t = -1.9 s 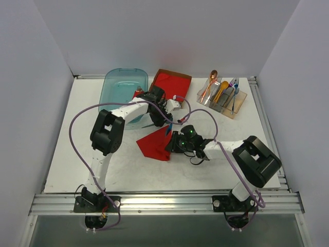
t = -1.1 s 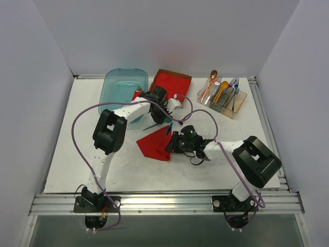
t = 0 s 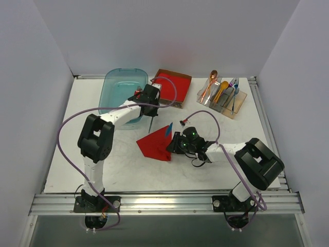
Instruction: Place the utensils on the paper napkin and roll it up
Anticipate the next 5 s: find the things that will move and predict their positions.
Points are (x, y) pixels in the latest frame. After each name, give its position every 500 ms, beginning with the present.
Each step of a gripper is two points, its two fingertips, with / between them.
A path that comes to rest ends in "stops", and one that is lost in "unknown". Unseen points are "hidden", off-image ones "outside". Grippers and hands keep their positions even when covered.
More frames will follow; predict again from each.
teal spoon: (153, 118) (155, 125) (161, 130) (163, 131) stops
robot's left gripper: (154, 114)/(154, 114) (156, 120)/(156, 120) (161, 124)/(161, 124) (164, 128)/(164, 128) (165, 132)/(165, 132) (165, 132)/(167, 132) (161, 130)/(167, 131) (149, 122)/(161, 122) (146, 142)/(154, 143) (159, 151)/(161, 151) (160, 153)/(161, 153)

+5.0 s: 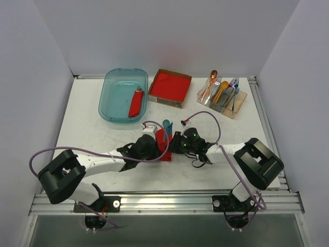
robot's left gripper: (160, 153)/(161, 153) (157, 154)/(157, 154) (157, 157)/(157, 157) (160, 154)/(160, 154) (160, 153)/(160, 153) (161, 152)/(161, 152) (160, 151)/(160, 151) (157, 144)/(157, 144) (156, 149)/(156, 149) stops
robot's right gripper: (166, 148)/(168, 148) (165, 148)/(168, 148) (165, 147)/(167, 147) (165, 147)/(167, 147) (164, 147)/(166, 147) (162, 147)/(164, 147) (160, 148)/(162, 148) (158, 149)/(160, 149) (158, 149)/(160, 150) (158, 149)/(160, 150) (162, 146)/(164, 146)

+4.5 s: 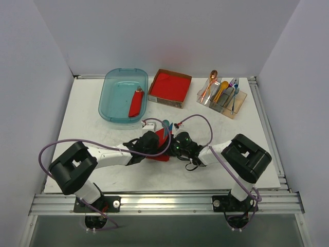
robot's left gripper: (156, 150)/(156, 150) (155, 149)/(155, 149) (155, 149)/(155, 149) (154, 148)/(154, 148) (149, 144)/(153, 144) (153, 143)/(157, 143) (156, 144)/(158, 144) (154, 144)/(155, 144) stops
robot's right gripper: (158, 149)/(160, 150) (162, 147)/(165, 147) (165, 153)/(168, 153) (162, 158)/(164, 158) (159, 158)/(161, 158) (159, 158)/(161, 158) (159, 157)/(161, 157) (171, 137)/(174, 138) (169, 139)/(171, 139) (164, 141)/(167, 141) (162, 143)/(164, 143)

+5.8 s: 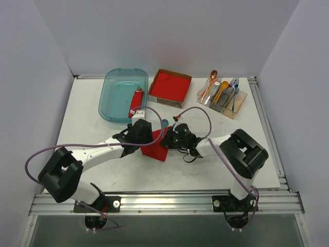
red paper napkin: (155, 144) (155, 144) (155, 144) (155, 144) (156, 144) (157, 144) (158, 145) (159, 145) (161, 145) (163, 145) (164, 146)
robot's left gripper: (140, 137)/(150, 137) (134, 138)/(143, 137) (136, 138)/(142, 137) (138, 138)/(139, 138) (140, 138)/(140, 138) (148, 136)/(148, 136) (156, 132)/(156, 132) (164, 135)/(164, 135) stops

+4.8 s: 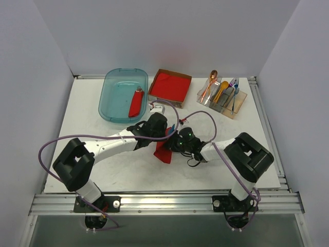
robot's left gripper: (165, 135)/(165, 135) (165, 135)/(165, 135) (164, 135)/(164, 135) (164, 135)/(164, 135) (169, 133)/(169, 133) (175, 135)/(175, 135) (177, 133)/(177, 133) (178, 134)/(178, 134) (177, 134)/(177, 134) (168, 135)/(168, 135) (167, 135)/(167, 135)
robot's right gripper: (163, 145)/(165, 145) (162, 148)/(163, 148) (162, 152)/(163, 152) (162, 157)/(163, 157) (162, 157)/(163, 157) (162, 157)/(163, 157) (165, 154)/(167, 154) (168, 157)/(170, 157) (167, 156)/(168, 157) (164, 154)/(165, 154) (165, 154)/(166, 153)

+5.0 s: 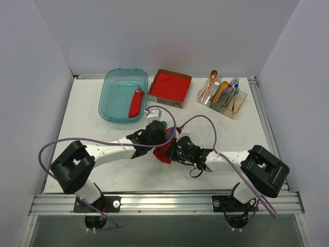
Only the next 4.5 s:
robot's left gripper: (167, 135)/(167, 135) (166, 135)/(166, 135) (166, 135)/(166, 135) (166, 135)/(166, 135) (170, 132)/(170, 132) (172, 133)/(172, 133) (173, 135)/(173, 135) (175, 135)/(175, 135) (177, 133)/(177, 133) (180, 133)/(180, 133)
robot's right gripper: (165, 153)/(167, 153) (171, 147)/(172, 147) (172, 149)/(173, 149) (168, 149)/(169, 149) (165, 149)/(166, 149) (165, 149)/(166, 149) (166, 149)/(167, 149) (167, 149)/(168, 149) (165, 151)/(166, 151) (167, 151)/(169, 151)

